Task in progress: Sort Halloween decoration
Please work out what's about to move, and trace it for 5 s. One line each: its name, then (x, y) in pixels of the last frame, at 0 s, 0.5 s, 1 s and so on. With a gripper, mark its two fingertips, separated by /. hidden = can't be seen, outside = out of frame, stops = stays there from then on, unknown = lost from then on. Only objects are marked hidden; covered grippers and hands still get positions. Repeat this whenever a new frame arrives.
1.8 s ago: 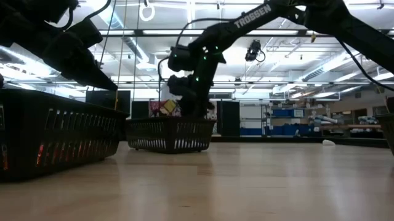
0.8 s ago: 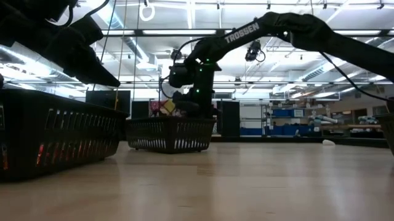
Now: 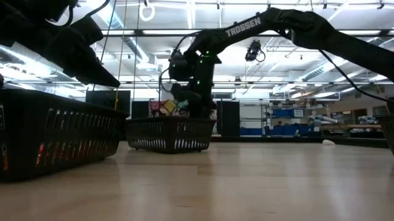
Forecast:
robot's left gripper: (119, 85)/(118, 84) (112, 94)/(111, 93) (111, 96)/(110, 94) (114, 92)/(113, 90) (120, 85)/(119, 83) (119, 85)/(119, 84) (119, 85)/(119, 84) (118, 88)/(117, 87) stops
robot's right gripper: (195, 130)/(198, 131) (185, 124)/(187, 125) (198, 126)/(199, 126) (202, 131)/(207, 131) (196, 132)/(201, 132) (203, 136)/(208, 136) (198, 140)/(203, 140) (205, 141)/(207, 141) (206, 135)/(207, 136) (187, 97)/(187, 101) (179, 103)/(181, 108)

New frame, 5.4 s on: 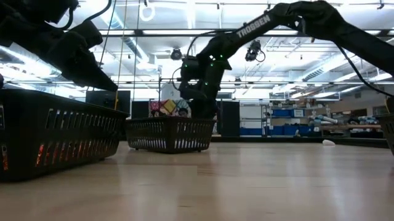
robot's right gripper: (191, 127)/(198, 130) (194, 132)/(201, 134) (217, 122)/(220, 122) (268, 117)/(272, 116) (320, 136)/(330, 133) (318, 143)/(330, 139) (320, 145)/(329, 141) (321, 144)/(325, 143) (301, 136)/(303, 136) (213, 98)/(215, 101) (175, 80)/(178, 86)

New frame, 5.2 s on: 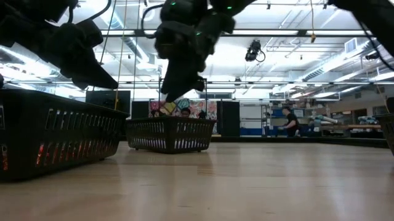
robot's left gripper: (117, 87)/(116, 85) (112, 94)/(111, 92) (114, 91)/(113, 89) (114, 91)/(113, 89) (114, 91)/(113, 89) (114, 91)/(113, 89) (115, 90)/(114, 88) (115, 90)/(114, 88) (114, 92)/(114, 91) (107, 101)/(107, 100) (112, 95)/(112, 94)
robot's right gripper: (164, 90)/(169, 98) (190, 110)/(195, 112) (198, 136)/(206, 137) (196, 138)/(203, 138) (195, 137)/(201, 138) (192, 137)/(197, 137) (193, 137)/(197, 137) (206, 134)/(207, 137) (184, 116)/(186, 118) (183, 116)/(186, 117) (201, 124)/(204, 126)

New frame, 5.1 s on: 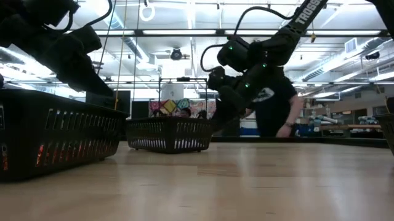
small white ghost decoration: hidden hidden hidden hidden (206, 144) (199, 111) hidden hidden hidden hidden hidden
black slotted plastic basket: (171, 134) (169, 134) (163, 134) (159, 134) stops
robot's left gripper: (112, 95)/(111, 93) (112, 93)/(112, 91) (109, 96)/(108, 93) (108, 96)/(108, 94) (105, 99)/(104, 96) (105, 100)/(104, 97) (107, 97)/(106, 95) (99, 104)/(97, 101) (71, 122)/(61, 117) (72, 144)/(62, 146) (68, 151)/(66, 151)
robot's right gripper: (204, 130)/(207, 131) (193, 132)/(194, 134) (183, 135)/(184, 135) (189, 149)/(190, 148) (194, 152)/(194, 151) (197, 117)/(197, 117) (153, 78)/(154, 81) (153, 78)/(156, 85) (176, 67)/(178, 71) stops

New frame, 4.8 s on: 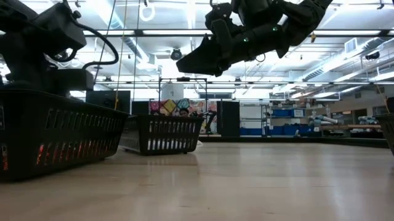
small dark Halloween decoration: hidden hidden (118, 82) (169, 58) (215, 53) (296, 55) hidden hidden hidden hidden hidden
robot's left gripper: (70, 150)/(62, 152) (79, 135)/(79, 135) (125, 79)/(125, 78) (175, 57)/(175, 57) (220, 50)/(220, 50) (300, 55)/(300, 55) outside outside (384, 65)/outside (221, 86)/(222, 83) (125, 107)/(130, 105)
robot's right gripper: (177, 64)/(179, 69) (185, 62)/(188, 66) (204, 43)/(206, 48) (219, 31)/(221, 36) (229, 30)/(231, 33) (246, 11)/(248, 15) (253, 1)/(256, 6) outside/(258, 5) (260, 6)/(263, 10) (268, 6)/(272, 8) (264, 6)/(268, 9)

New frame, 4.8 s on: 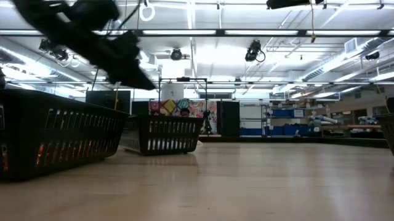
robot's left gripper: (152, 89)/(155, 87) (108, 115)/(116, 115) (91, 132)/(106, 134) (89, 143)/(102, 145) (95, 142)/(101, 144) (107, 136)/(113, 135) (116, 129)/(120, 128) (112, 127)/(117, 129) (112, 138)/(119, 141) (114, 145)/(116, 146) (122, 132)/(122, 132)
robot's right gripper: (268, 6)/(272, 8) (237, 20)/(239, 26) (192, 60)/(194, 66) (179, 58)/(180, 65) (179, 61)/(180, 67) (179, 63)/(180, 69) (180, 68)/(181, 74) (181, 69)/(182, 75) (180, 69)/(182, 75) (181, 69)/(182, 75) (198, 53)/(199, 59)

